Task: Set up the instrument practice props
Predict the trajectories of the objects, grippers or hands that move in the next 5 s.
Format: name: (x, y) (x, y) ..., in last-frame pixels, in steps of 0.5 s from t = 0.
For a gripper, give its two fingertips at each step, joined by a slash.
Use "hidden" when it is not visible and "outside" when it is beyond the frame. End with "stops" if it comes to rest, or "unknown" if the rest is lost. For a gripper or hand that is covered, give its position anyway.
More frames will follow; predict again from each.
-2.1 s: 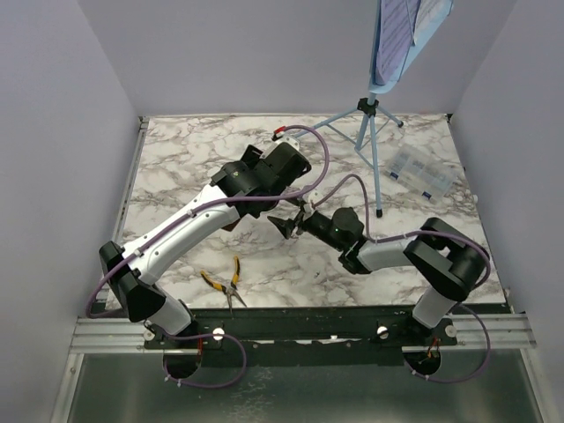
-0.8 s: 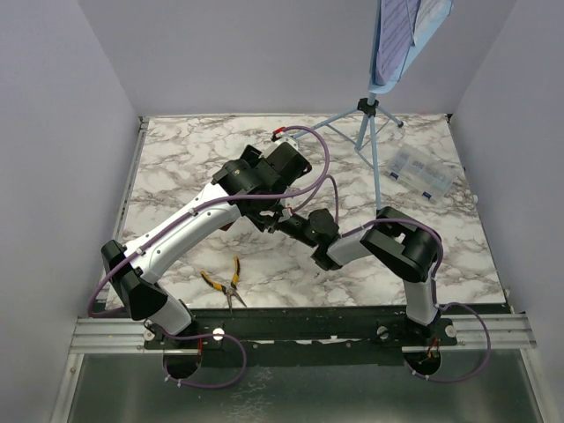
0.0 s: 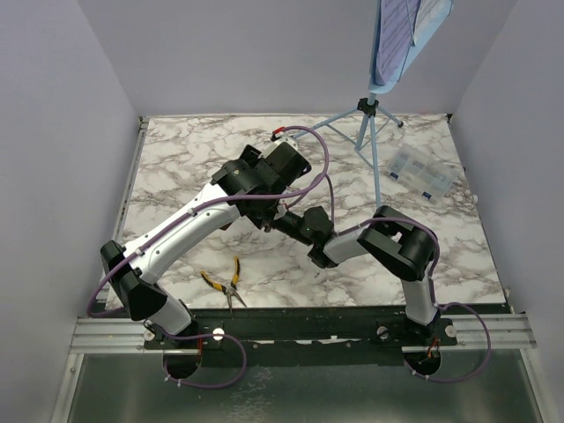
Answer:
brown wooden metronome: (243, 206) (244, 208) (246, 210) (259, 207) (262, 214) (272, 221) (277, 225) (277, 225) (279, 227) (285, 234) (291, 241)
clear plastic metronome cover: hidden hidden hidden hidden hidden hidden (277, 220) (278, 220) (282, 224) (295, 230) (305, 236)
robot's left gripper: (235, 177)/(254, 189) (234, 177)/(253, 188) (238, 180)/(260, 189) (254, 182)/(275, 191) (254, 190)/(275, 194) (256, 191)/(276, 187) (264, 194)/(295, 188) (209, 161)/(244, 156) (207, 174)/(240, 171) (238, 201)/(264, 210) (279, 218)/(287, 242)
robot's right gripper: (238, 208)/(241, 202) (239, 205)/(239, 205) (260, 208)/(260, 208) (282, 210)/(282, 210) (292, 215)/(311, 205) (306, 223)/(328, 214) (297, 225)/(320, 216) (266, 215)/(295, 210) (268, 217)/(288, 210) (296, 232)/(302, 214) (296, 243)/(295, 225)

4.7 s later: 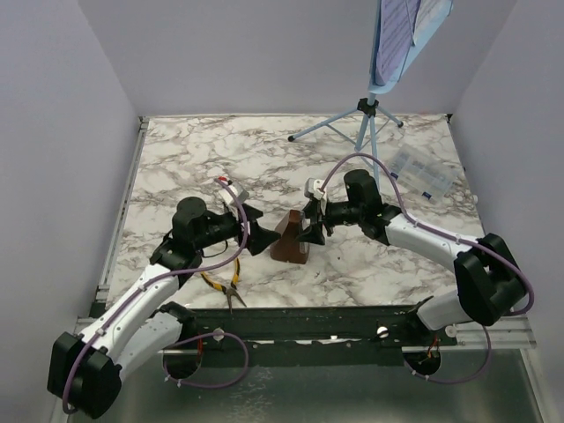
brown wooden metronome: (290, 238) (293, 244) (293, 247) (294, 252) (292, 252) stops
clear plastic metronome cover: (303, 233) (306, 239) (306, 241) (307, 246) (304, 247) (303, 246) (303, 246) (333, 217) (389, 212) (416, 226) (422, 233)
robot's left gripper: (264, 213)/(280, 234) (288, 221)/(293, 245) (295, 223)/(300, 245) (296, 230)/(298, 246) (293, 230)/(296, 246) stops
robot's right gripper: (295, 237)/(296, 219) (296, 244)/(295, 226) (296, 244)/(296, 226) (300, 251)/(300, 227) (301, 247)/(301, 232) (299, 248)/(297, 230) (299, 247)/(299, 230) (311, 230)/(319, 216) (409, 201)/(420, 214) (415, 223)/(430, 244) (332, 216)/(352, 205)

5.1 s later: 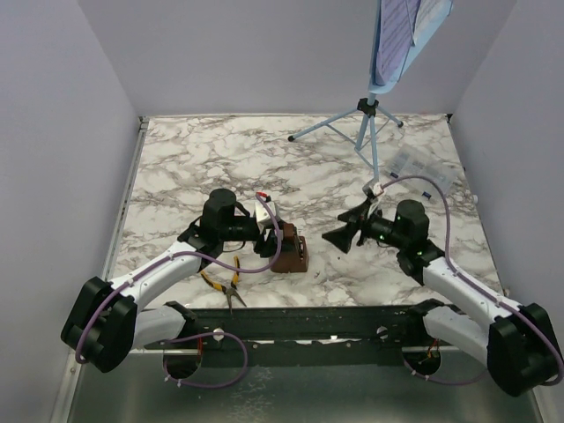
robot's right gripper: (324, 233)/(338, 216) (312, 256)/(313, 236) (302, 253)/(301, 239) (299, 249)/(299, 245) (298, 242)/(298, 238) (297, 238)/(297, 235) (297, 238)/(296, 231) (298, 237)/(298, 223) (297, 237)/(297, 233) (296, 237)/(296, 232) (296, 229)/(295, 223)

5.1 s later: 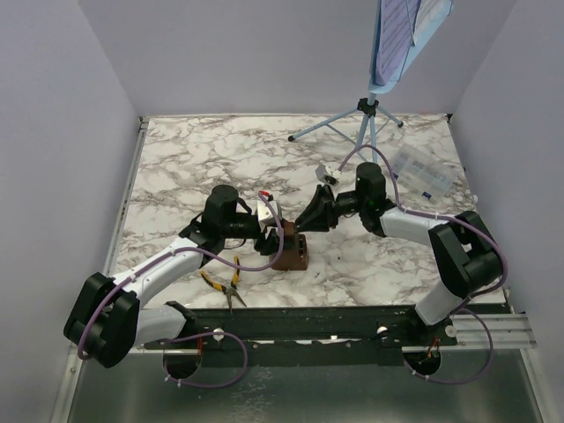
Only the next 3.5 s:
brown wooden metronome: (289, 247) (293, 249) (281, 227) (262, 190) (244, 153) (239, 144) stops
robot's left gripper: (292, 229)/(295, 246) (295, 231)/(297, 249) (291, 223)/(296, 240) (261, 174)/(275, 185) (233, 129)/(249, 133) (222, 129)/(247, 131) (217, 129)/(246, 128) (182, 111)/(216, 119)
robot's right gripper: (296, 228)/(295, 223) (305, 216)/(313, 206) (326, 205)/(339, 180) (335, 198)/(358, 183) (353, 198)/(379, 185) (360, 199)/(388, 188) (380, 176)/(412, 173) (458, 143)/(501, 149)

